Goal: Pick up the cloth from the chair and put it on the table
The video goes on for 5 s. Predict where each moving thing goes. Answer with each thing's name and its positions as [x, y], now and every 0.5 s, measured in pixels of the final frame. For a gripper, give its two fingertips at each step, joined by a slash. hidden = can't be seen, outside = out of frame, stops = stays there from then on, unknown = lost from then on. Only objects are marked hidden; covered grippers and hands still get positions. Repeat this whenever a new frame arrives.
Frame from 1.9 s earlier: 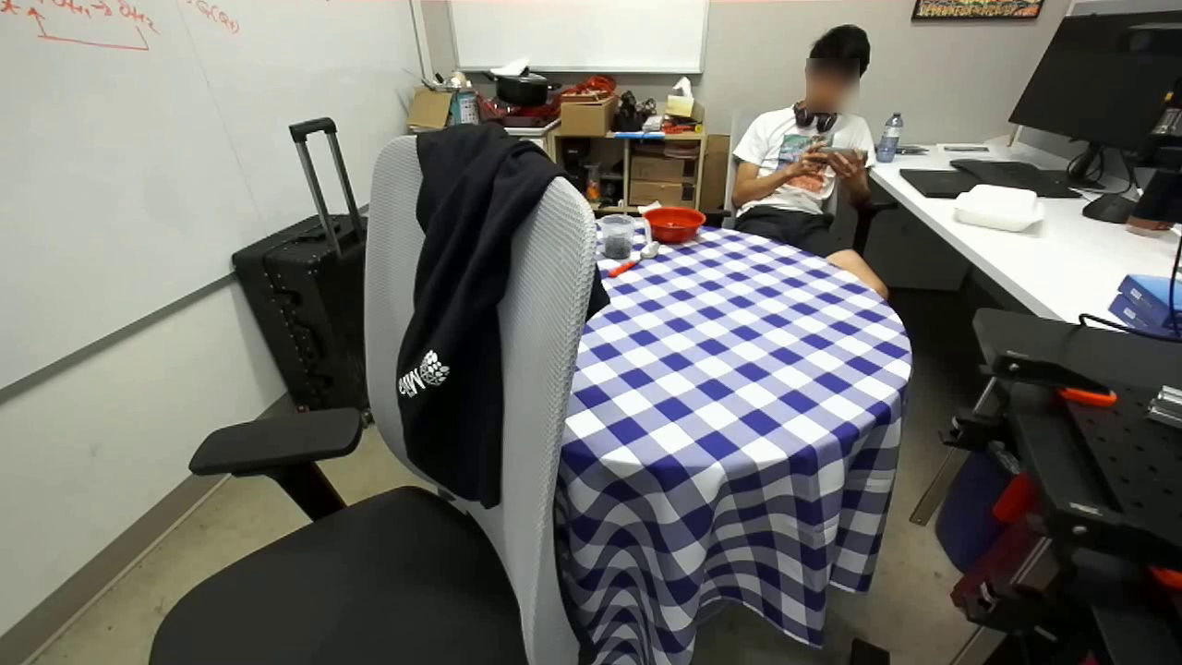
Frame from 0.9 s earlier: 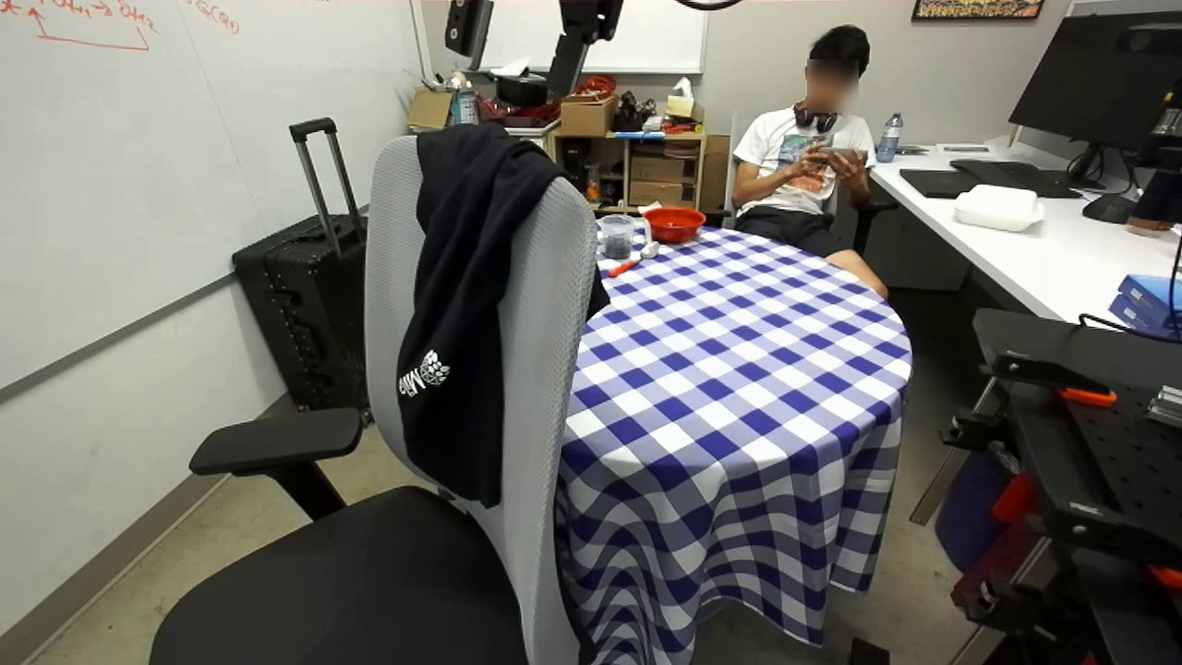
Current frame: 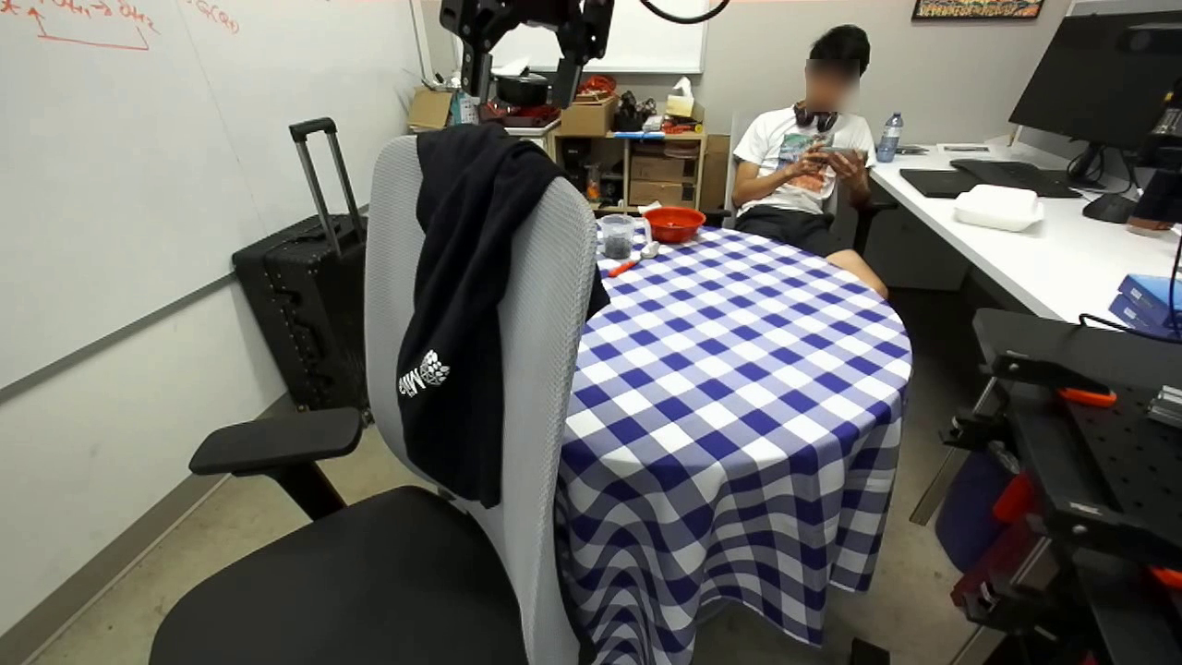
black cloth with white logo: [478, 305] [478, 305] [477, 303] [479, 290] [491, 249] [504, 233] [506, 248] [492, 256] [467, 253] [487, 247] [514, 241]
grey mesh office chair: [403, 453] [402, 453] [401, 453] [400, 453] [399, 453] [399, 453] [399, 453] [395, 452] [385, 451] [377, 446] [369, 440]
gripper: [556, 108]/[477, 107] [557, 153]/[491, 162] [528, 162]/[503, 165] [509, 137]/[504, 137] [508, 46]/[503, 45] [563, 21]/[559, 21] [550, 73]/[546, 74] [528, 118]/[524, 119] [533, 180]/[529, 182] [560, 197]/[556, 199] [604, 198]/[601, 200]

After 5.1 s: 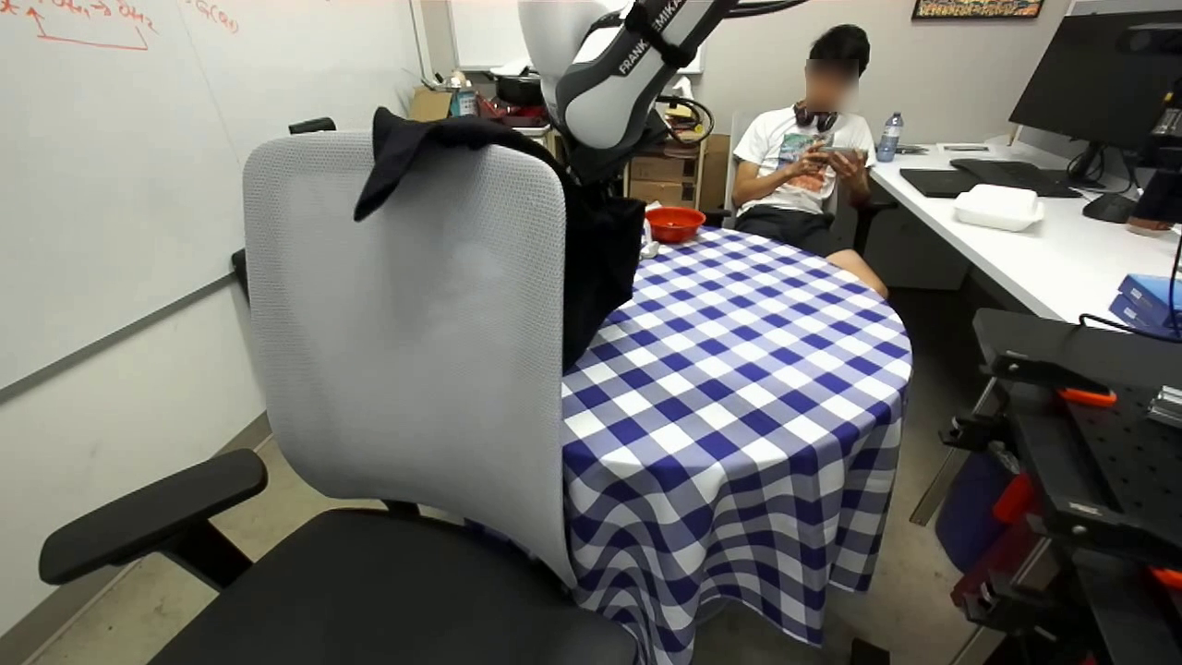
black cloth with white logo: [517, 240] [552, 280] [574, 299] [591, 300] [605, 302] stops
gripper: [607, 199]/[604, 201] [620, 214]/[617, 216] [622, 225]/[618, 227] [653, 228]/[650, 229] [683, 231]/[669, 234] [680, 212]/[638, 217] [659, 155]/[602, 156] [674, 105]/[611, 107] [716, 82]/[660, 91] [730, 77]/[694, 88] [736, 79]/[708, 90]

